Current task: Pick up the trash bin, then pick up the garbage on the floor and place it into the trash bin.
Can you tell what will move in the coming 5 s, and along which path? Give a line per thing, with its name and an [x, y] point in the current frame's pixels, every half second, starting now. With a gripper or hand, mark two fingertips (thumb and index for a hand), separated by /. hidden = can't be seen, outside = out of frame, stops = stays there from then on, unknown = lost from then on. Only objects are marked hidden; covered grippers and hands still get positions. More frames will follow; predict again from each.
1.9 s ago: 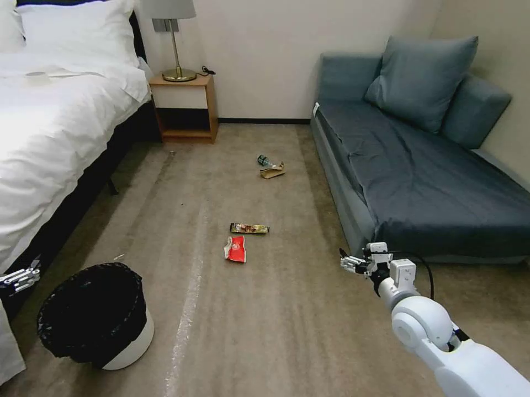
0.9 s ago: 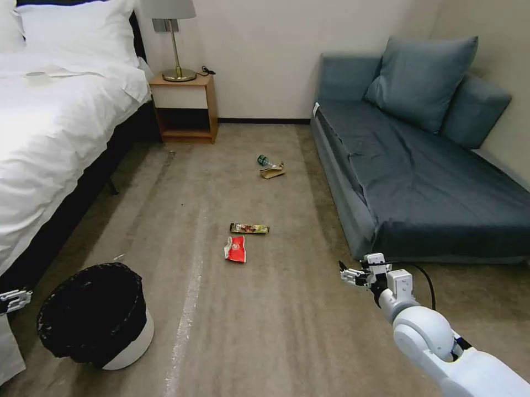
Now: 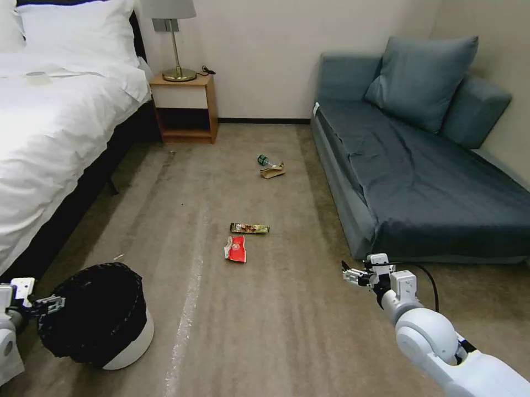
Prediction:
white trash bin with black liner: [96, 316] [96, 316] [96, 316] [96, 314] [97, 305] [94, 297] [87, 285] [79, 277] stops
crumpled red and white paper carton: [235, 249] [235, 249] [235, 249] [235, 249] [235, 249] [235, 249] [235, 249] [235, 249] [235, 251] [235, 258] [234, 269]
gold snack wrapper: [249, 228] [249, 228] [249, 228] [249, 228] [249, 228] [249, 228] [249, 228] [249, 228] [249, 230] [249, 236] [248, 245]
left robot hand: [55, 294]/[65, 299] [64, 299]/[74, 304] [67, 301]/[79, 304] [60, 307]/[70, 307] [52, 308]/[60, 307] [51, 299]/[60, 297] [49, 280]/[57, 279] [43, 268]/[50, 268] stops
robot's left gripper: [15, 300]/[63, 297] [26, 304]/[70, 301] [33, 307]/[75, 303] [48, 306]/[69, 304] [48, 305]/[56, 305] [49, 293]/[55, 294] [54, 266]/[56, 266] [38, 253]/[40, 254] [33, 252]/[35, 252] [37, 257]/[39, 257] [39, 252]/[41, 252]

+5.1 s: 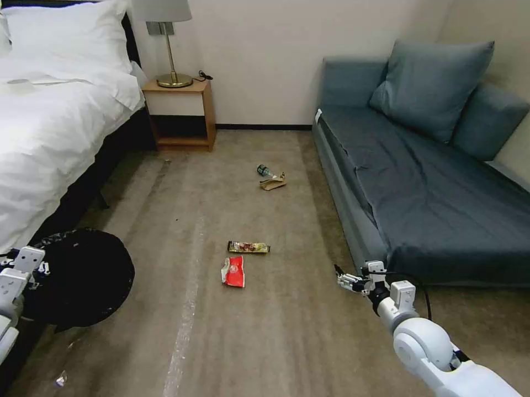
white trash bin with black liner: [75, 278] [74, 278] [82, 278] [85, 279] [85, 279] [88, 279] [92, 279] [97, 277] [96, 275] [99, 279] [97, 289]
crumpled red and white paper carton: [234, 271] [232, 285] [231, 300] [229, 319] [227, 343] [227, 353] [226, 359] [226, 362] stops
gold snack wrapper: [248, 247] [248, 258] [247, 271] [246, 286] [246, 305] [246, 313] [246, 317] stops
left robot hand: [41, 268]/[48, 267] [39, 269]/[46, 268] [46, 267]/[53, 267] [49, 269]/[56, 268] [50, 269]/[57, 268] [52, 269]/[60, 268] [55, 269]/[63, 268] [60, 268]/[68, 267] [59, 265]/[67, 264] [62, 269]/[69, 268] [59, 280]/[66, 279]
right robot hand: [335, 265]/[338, 279] [331, 266]/[335, 280] [324, 273]/[328, 286] [320, 276]/[324, 290] [316, 278]/[320, 292] [300, 285]/[304, 297] [279, 294]/[286, 304] [253, 309]/[261, 317] [217, 348]/[226, 359] [206, 365]/[213, 377] [216, 364]/[223, 373]
robot's left gripper: [39, 252]/[40, 252] [36, 252]/[38, 253] [48, 251]/[50, 251] [49, 252]/[51, 252] [50, 252]/[52, 253] [55, 253]/[56, 253] [58, 252]/[59, 253] [65, 249]/[66, 249] [61, 242]/[62, 243] [67, 248]/[68, 248] [62, 259]/[64, 259]
robot's right gripper: [366, 263]/[335, 266] [363, 264]/[332, 268] [355, 269]/[324, 275] [350, 272]/[320, 277] [346, 273]/[317, 279] [341, 275]/[312, 282] [325, 277]/[298, 287] [274, 293]/[253, 312] [224, 335]/[204, 361] [227, 341]/[206, 367] [238, 340]/[218, 364]

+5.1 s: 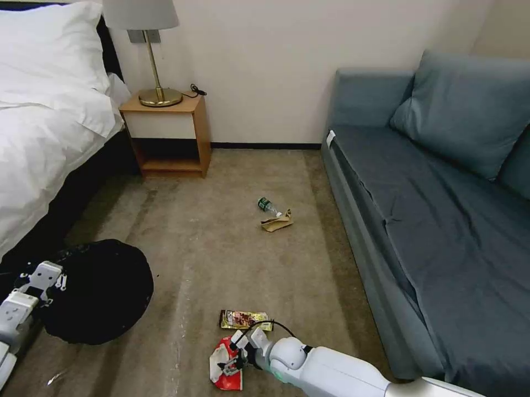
white trash bin with black liner: [97, 291] [99, 293] [100, 294] [106, 292] [121, 287] [145, 278] [151, 275] [150, 275] [145, 278] [149, 284] [154, 290]
crumpled red and white paper carton: [227, 364] [226, 366] [228, 352] [232, 316] [223, 274] [177, 257] [150, 262] [150, 271] [149, 293] stops
left robot hand: [58, 283]/[65, 281] [60, 285]/[68, 283] [61, 286]/[69, 284] [67, 285]/[75, 283] [82, 280]/[90, 279] [105, 271]/[113, 269] [111, 269]/[119, 267] [109, 269]/[118, 267] [104, 273]/[113, 271] [108, 279]/[116, 277] [109, 286]/[118, 285]
right robot hand: [218, 364]/[225, 371] [220, 358]/[228, 366] [223, 343]/[230, 351] [229, 309]/[235, 317] [224, 267]/[230, 275] [179, 247]/[186, 258] [149, 251]/[157, 264] [143, 263]/[153, 274] [145, 280]/[154, 291] [149, 280]/[158, 290] [148, 279]/[159, 287]
robot's left gripper: [63, 261]/[64, 262] [65, 263]/[67, 263] [66, 264]/[68, 265] [65, 266]/[67, 266] [86, 260]/[88, 261] [114, 250]/[115, 251] [119, 249]/[120, 250] [117, 250]/[118, 251] [112, 254]/[114, 254] [115, 262]/[116, 262] [120, 265]/[122, 265]
robot's right gripper: [238, 341]/[219, 365] [232, 349]/[223, 361] [226, 351]/[226, 351] [221, 313]/[221, 313] [233, 265]/[233, 265] [173, 247]/[173, 247] [153, 251]/[153, 251] [159, 254]/[146, 263] [172, 255]/[145, 280] [173, 245]/[150, 277] [168, 247]/[150, 280]

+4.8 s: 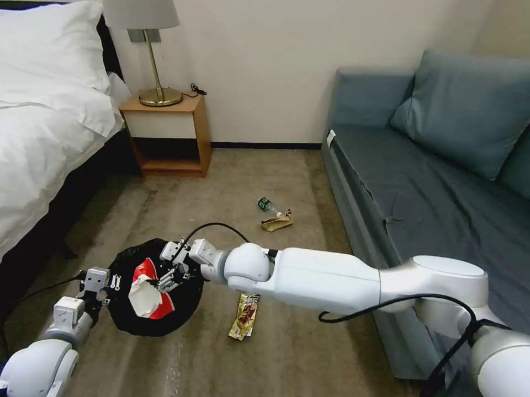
white trash bin with black liner: [155, 287] [152, 294] [151, 297] [127, 291] [119, 290] [113, 293] [111, 301] [115, 307] [116, 311] stops
crumpled red and white paper carton: [150, 291] [155, 290] [143, 303] [121, 303] [120, 306] [118, 311] [116, 319] [119, 324] [120, 328] stops
left robot hand: [112, 284]/[120, 282] [106, 290]/[115, 289] [105, 294]/[113, 292] [82, 288]/[90, 286] [74, 286]/[83, 285] [68, 288]/[76, 286] [66, 294]/[74, 293] [69, 300]/[77, 299] [70, 304]/[79, 303] stops
right robot hand: [147, 280]/[158, 289] [148, 278]/[160, 285] [155, 269]/[167, 285] [201, 265]/[211, 273] [219, 293]/[228, 302] [233, 312]/[240, 321] [239, 315]/[246, 324] [243, 316]/[249, 327] [239, 320]/[248, 330] [235, 321]/[243, 331] [236, 320]/[243, 329]
robot's left gripper: [118, 265]/[120, 265] [115, 270]/[117, 271] [116, 275]/[118, 275] [89, 268]/[91, 269] [80, 265]/[81, 266] [77, 266]/[79, 267] [74, 273]/[76, 274] [78, 280]/[80, 280] [80, 282]/[82, 282] stops
robot's right gripper: [168, 248]/[148, 282] [164, 244]/[149, 279] [164, 247]/[157, 284] [222, 241]/[203, 267] [255, 271]/[236, 294] [245, 291]/[228, 315] [256, 291]/[239, 313] [264, 295]/[247, 315] [260, 300]/[244, 321] [249, 310]/[240, 323] [243, 320]/[242, 321]

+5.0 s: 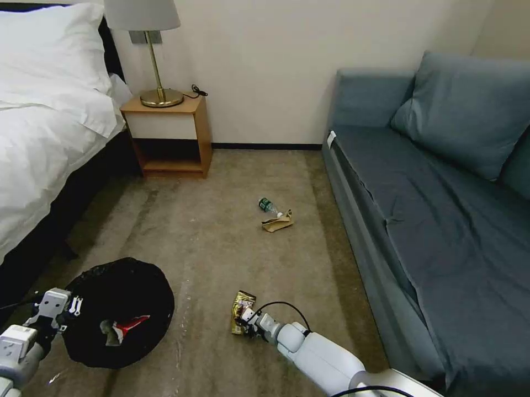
white trash bin with black liner: [118, 313] [120, 311] [119, 311] [127, 304] [142, 290] [151, 285] [154, 285] [147, 285] [140, 284] [134, 282] [134, 284]
crumpled red and white paper carton: [123, 329] [124, 327] [123, 327] [131, 321] [145, 307] [154, 303] [156, 302] [148, 300] [141, 298] [134, 296] [135, 298]
gold snack wrapper: [243, 313] [244, 313] [248, 309] [241, 289] [209, 266] [169, 268] [154, 279] [150, 288] [145, 293] [139, 292] [140, 294]
left robot hand: [72, 307]/[80, 305] [74, 304]/[82, 303] [74, 305]/[82, 304] [83, 298]/[91, 297] [99, 284]/[107, 282] [109, 280]/[117, 278] [113, 280]/[121, 279] [105, 280]/[113, 278] [97, 280]/[106, 278] [90, 280]/[99, 278] [90, 282]/[98, 280]
right robot hand: [236, 320]/[243, 329] [237, 320]/[243, 329] [241, 314]/[247, 324] [235, 294]/[241, 303] [203, 268]/[209, 278] [163, 271]/[172, 281] [160, 267]/[163, 294] [171, 248]/[157, 283] [203, 237]/[187, 270] [269, 237]/[268, 253] [303, 247]/[305, 259]
robot's left gripper: [82, 284]/[84, 285] [83, 282]/[85, 283] [84, 283]/[85, 283] [92, 277]/[94, 277] [110, 262]/[112, 263] [117, 259]/[119, 260] [123, 262]/[124, 262] [117, 262]/[118, 263] [105, 258]/[106, 259] [96, 261]/[98, 261] [99, 259]/[100, 259]
robot's right gripper: [243, 320]/[242, 321] [243, 319]/[243, 319] [244, 311]/[244, 311] [239, 289]/[239, 289] [202, 265]/[202, 266] [157, 275]/[157, 276] [163, 266]/[155, 275] [164, 257]/[142, 281] [201, 227]/[170, 244] [302, 226]/[274, 234] [337, 247]/[309, 250]

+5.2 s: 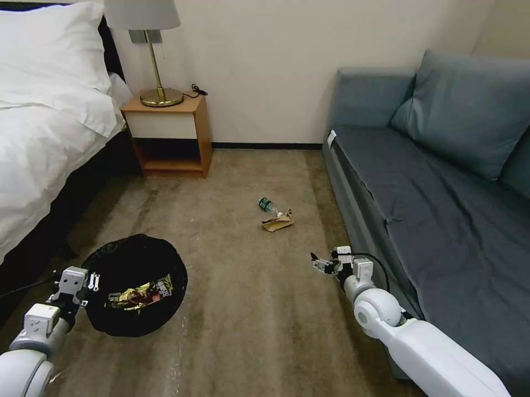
white trash bin with black liner: [135, 285] [136, 287] [137, 287] [138, 290] [137, 293] [135, 289] [136, 296] [135, 300] [134, 307] [129, 316] [128, 324]
crumpled red and white paper carton: [136, 299] [137, 299] [138, 299] [139, 301] [138, 304] [137, 301] [137, 308] [137, 312] [137, 318] [132, 326] [132, 333]
gold snack wrapper: [141, 294] [142, 295] [143, 295] [144, 298] [142, 300] [141, 297] [141, 303] [141, 308] [141, 314] [136, 322] [136, 329]
left robot hand: [90, 283]/[99, 281] [90, 285]/[99, 283] [92, 285]/[100, 283] [93, 288]/[101, 287] [94, 291]/[102, 289] [92, 287]/[100, 285] [91, 293]/[99, 292] [90, 299]/[99, 297] [89, 307]/[97, 305] [84, 316]/[92, 314] [83, 325]/[91, 323]
right robot hand: [311, 253]/[313, 265] [308, 259]/[310, 270] [305, 262]/[306, 275] [302, 264]/[303, 276] [299, 265]/[301, 277] [289, 262]/[291, 274] [289, 265]/[290, 277] [287, 269]/[284, 282] [286, 278]/[287, 290] [278, 292]/[284, 302] [276, 312]/[285, 321]
robot's left gripper: [98, 260]/[99, 261] [97, 261]/[99, 261] [99, 262]/[101, 262] [100, 267]/[102, 267] [101, 268]/[102, 269] [99, 263]/[100, 264] [98, 272]/[100, 272] [98, 276]/[99, 276] [96, 283]/[98, 283] [92, 291]/[94, 292] [91, 301]/[93, 301]
robot's right gripper: [339, 251]/[312, 254] [335, 256]/[307, 259] [333, 261]/[304, 264] [331, 263]/[303, 265] [327, 264]/[300, 266] [317, 262]/[290, 264] [316, 263]/[289, 266] [314, 265]/[288, 268] [313, 274]/[286, 279] [301, 276]/[280, 294] [289, 289]/[275, 314]

